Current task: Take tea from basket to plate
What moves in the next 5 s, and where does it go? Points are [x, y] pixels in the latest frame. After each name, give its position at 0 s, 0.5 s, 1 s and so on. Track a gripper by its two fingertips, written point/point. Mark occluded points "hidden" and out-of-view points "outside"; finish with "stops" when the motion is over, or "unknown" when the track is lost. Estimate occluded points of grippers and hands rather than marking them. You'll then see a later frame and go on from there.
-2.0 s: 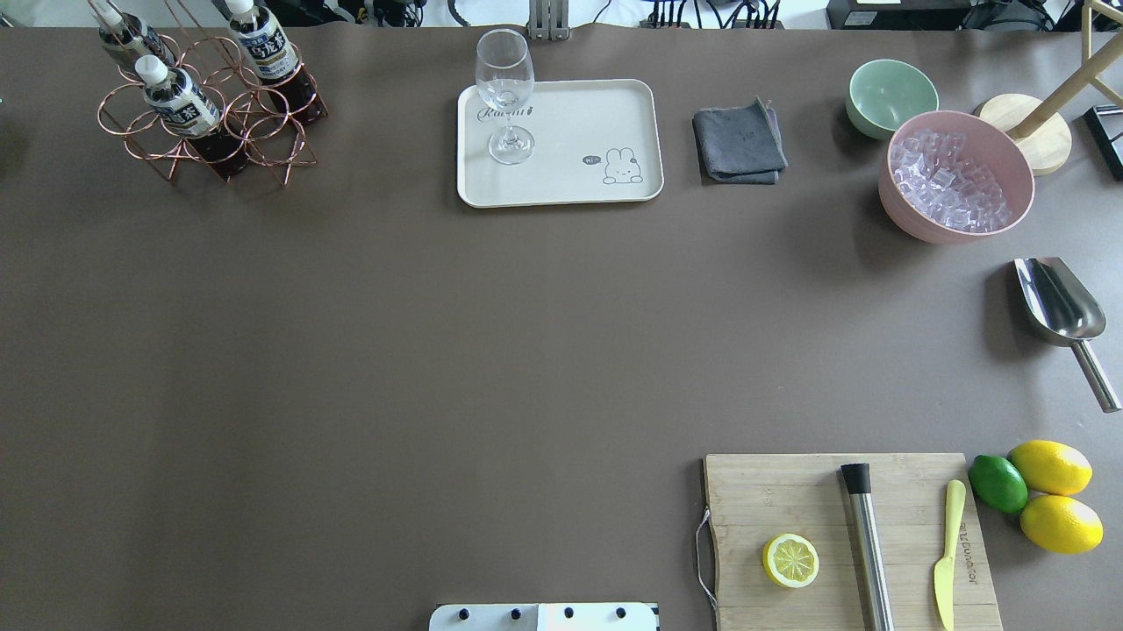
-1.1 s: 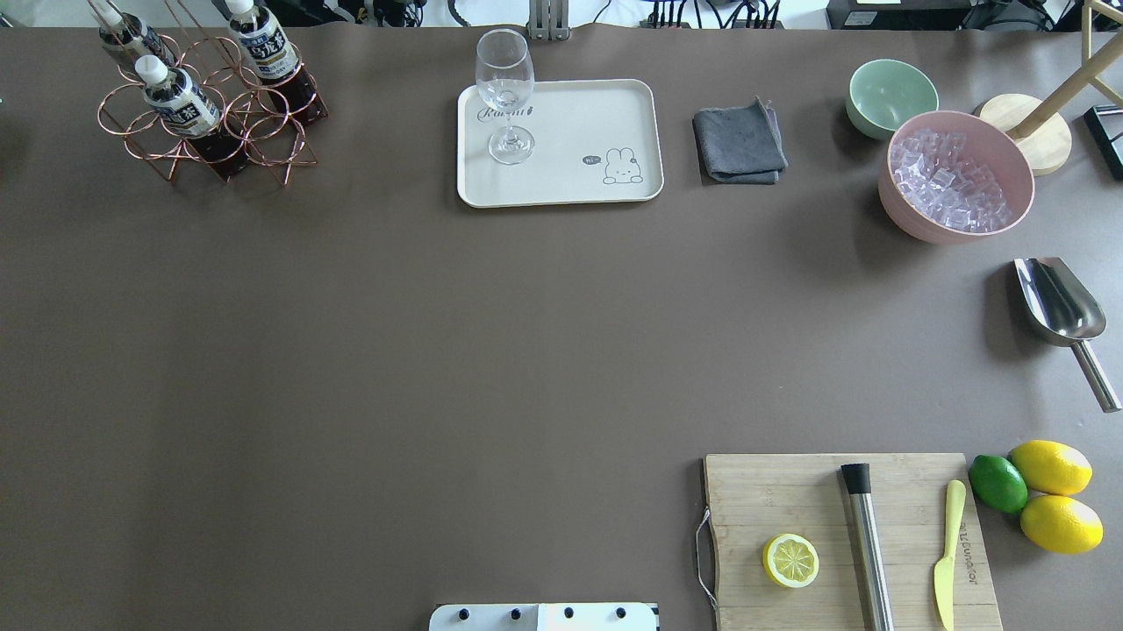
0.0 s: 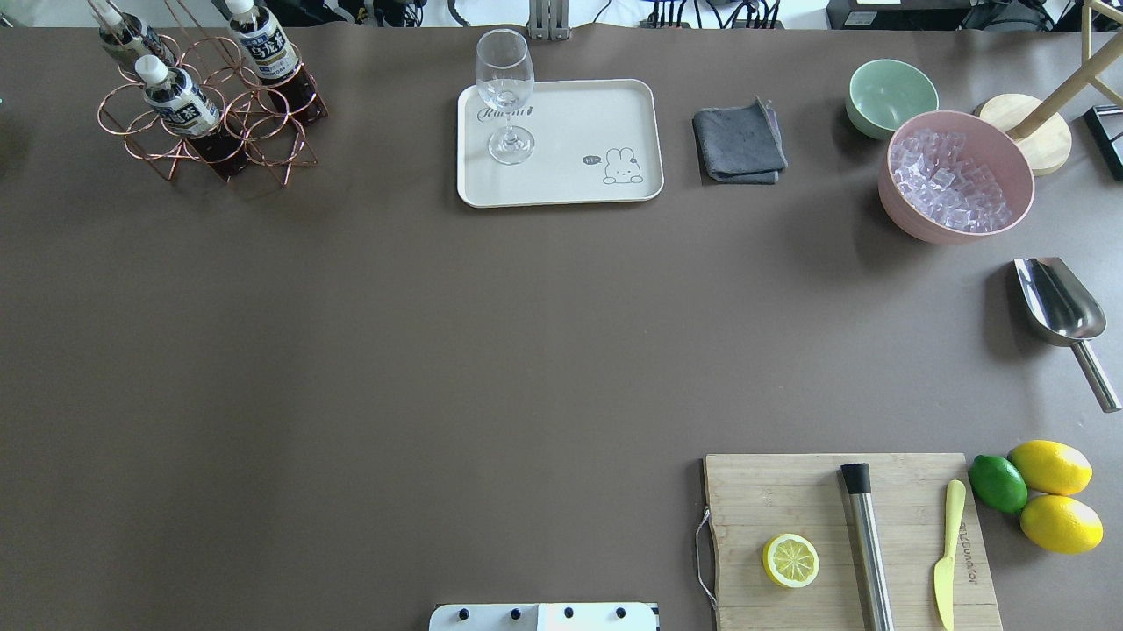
copper wire basket: [207, 105] [207, 105] [207, 105] [207, 105] [207, 105] [207, 105] [207, 105] [206, 104] [191, 84] [170, 68] [121, 105]
tea bottle with white cap: [277, 61] [277, 61] [277, 61] [277, 61] [277, 61] [277, 61] [277, 61] [276, 60] [259, 34] [246, 21] [196, 46]
tea bottle with white cap: [195, 119] [195, 119] [195, 119] [195, 119] [195, 119] [195, 119] [195, 119] [193, 117] [183, 86] [160, 68] [98, 102]
tea bottle with white cap: [146, 61] [146, 61] [146, 61] [146, 61] [146, 61] [146, 61] [146, 61] [144, 60] [122, 48] [103, 31] [40, 75]

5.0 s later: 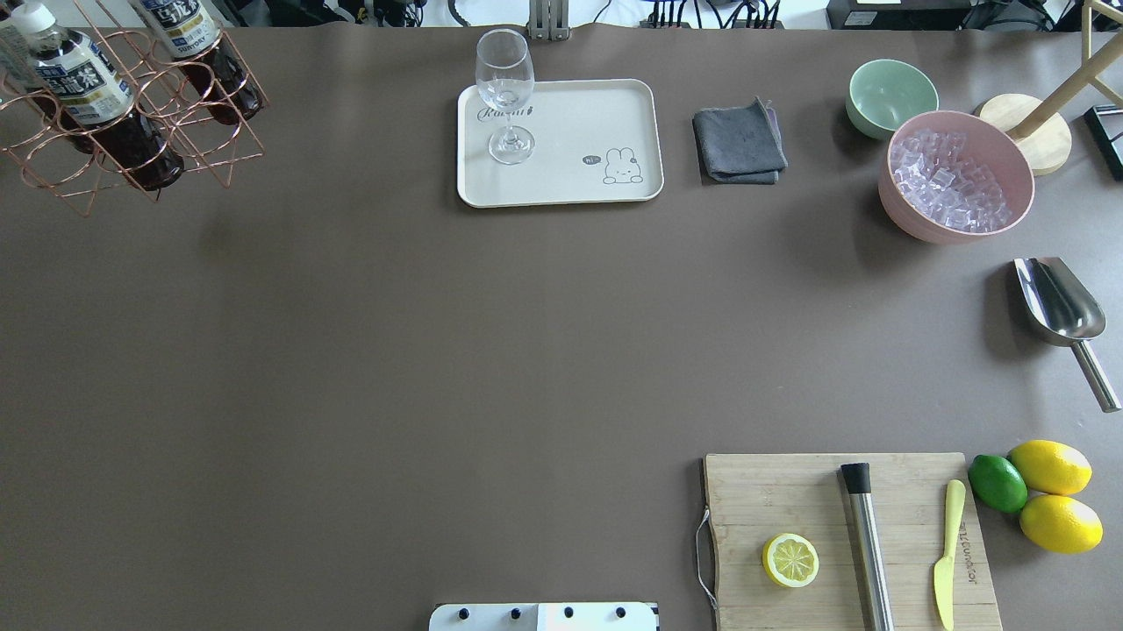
copper wire basket: [123, 105] [84, 110] [248, 196] [385, 270] [480, 320] [498, 354] [538, 369] [546, 373] stops
tea bottle with white cap: [198, 46] [156, 52] [329, 143] [464, 219] [553, 266] [570, 301] [604, 312] [612, 315] stops
tea bottle with white cap: [100, 102] [61, 116] [240, 211] [381, 286] [476, 339] [498, 375] [538, 392] [546, 396] stops
tea bottle with white cap: [42, 74] [8, 90] [168, 154] [309, 222] [405, 275] [421, 307] [453, 331] [461, 336] stops
left gripper: outside outside [177, 54]/[172, 35] [322, 134]/[319, 115] [435, 212]/[433, 193] [481, 263]/[480, 244] [517, 286]/[515, 266] [524, 289]/[523, 270] stops
right gripper: outside outside outside outside outside outside [1060, 221]/[1121, 256] [930, 228]/[1000, 266] [772, 237]/[849, 278] [629, 247]/[712, 290] [590, 255]/[669, 294]

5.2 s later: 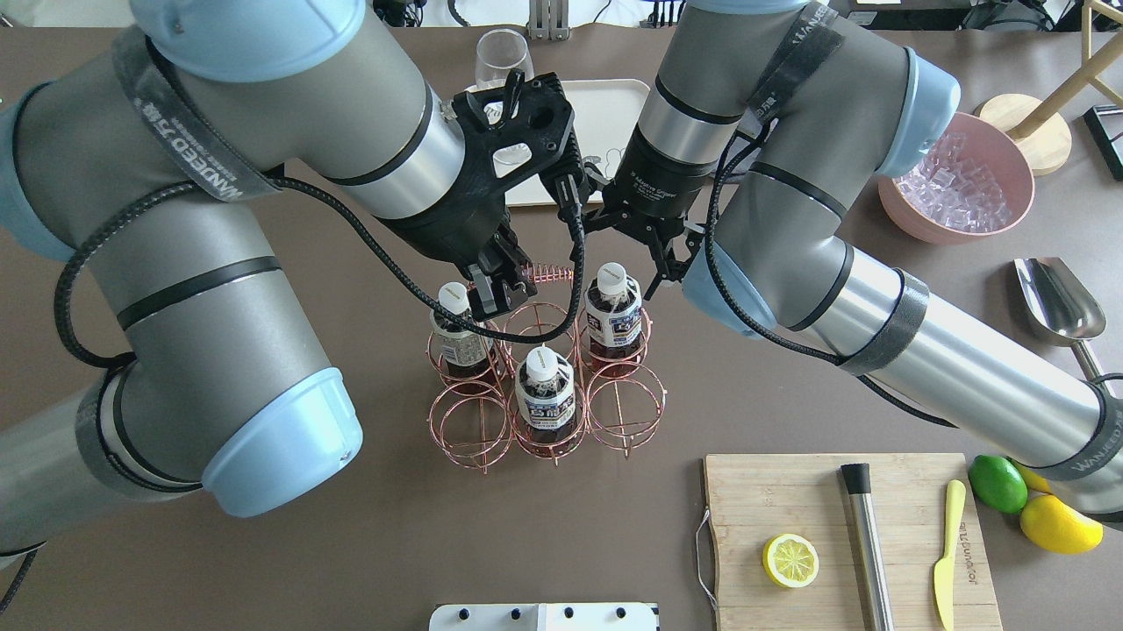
copper wire basket: [546, 373] [546, 373] [547, 373] [547, 373] [549, 371] [554, 348] [497, 306] [401, 257] [306, 207] [260, 195] [240, 202]
tea bottle with white cap: [614, 317] [615, 306] [617, 294] [618, 257] [616, 144] [629, 91] [630, 89] [620, 98] [609, 106] [602, 107] [598, 104]
tea bottle with white cap: [547, 398] [548, 397] [549, 395] [549, 394] [549, 392] [553, 373] [494, 331] [397, 280] [301, 229] [252, 216] [227, 223]
tea bottle with white cap: [463, 337] [463, 338] [462, 339] [461, 340] [461, 338] [471, 315] [410, 274] [305, 227] [200, 180] [156, 165] [143, 166]
left gripper: [526, 286]/[525, 266] [526, 286]/[525, 267] [526, 287]/[525, 268] [526, 287]/[525, 268] [528, 284]/[526, 265] [518, 262]/[515, 242] [434, 211]/[430, 191] [308, 147]/[304, 126] [182, 83]/[177, 60] [116, 61]/[109, 37] [78, 60]/[70, 35]
right gripper: [572, 259]/[648, 296] [583, 253]/[644, 283] [594, 246]/[640, 270] [604, 207]/[640, 227] [606, 83]/[641, 103] [622, 36]/[654, 52] [626, 40]/[656, 53] [616, 50]/[646, 63] [607, 60]/[637, 72] [594, 56]/[642, 72] [580, 44]/[654, 66]

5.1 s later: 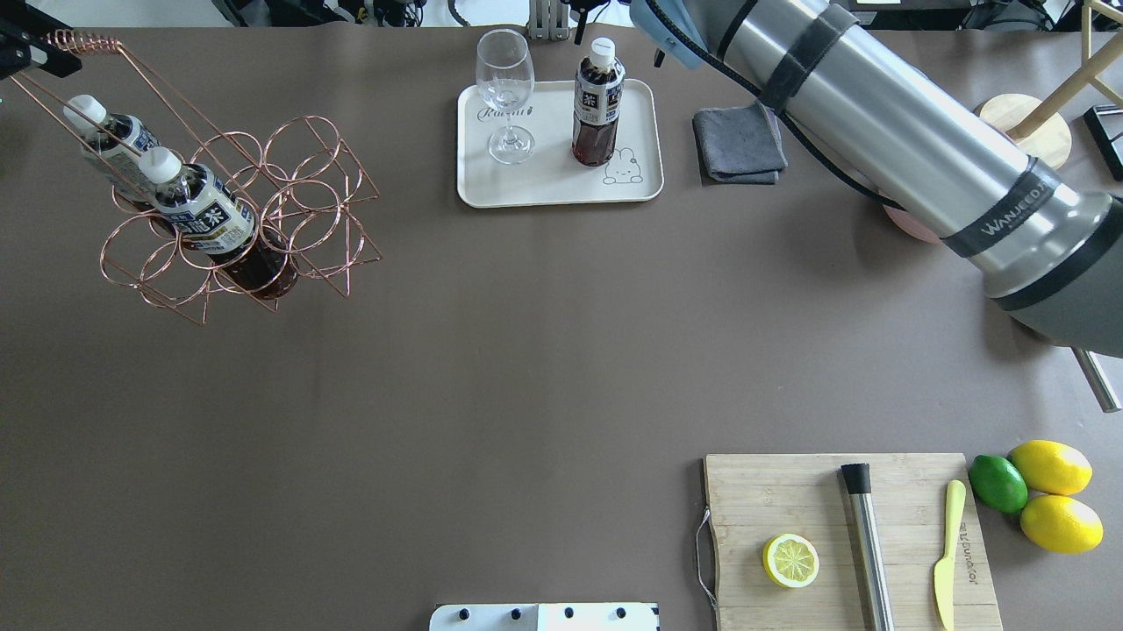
copper wire basket: [235, 203] [170, 132] [175, 108] [176, 102] [177, 96] [179, 95] [181, 100] [181, 103] [184, 104] [192, 107] [193, 107]
tea bottle with white cap: [221, 224] [155, 145] [158, 118] [158, 110] [158, 103] [161, 99] [165, 105] [167, 109] [171, 111] [181, 115] [182, 116]
tea bottle with white cap: [140, 167] [74, 92] [92, 64] [96, 59] [100, 54] [105, 52] [109, 58] [111, 61] [113, 63] stops
right gripper: [577, 42]/[656, 65] [858, 151]/[902, 172] outside outside outside outside outside outside outside outside outside

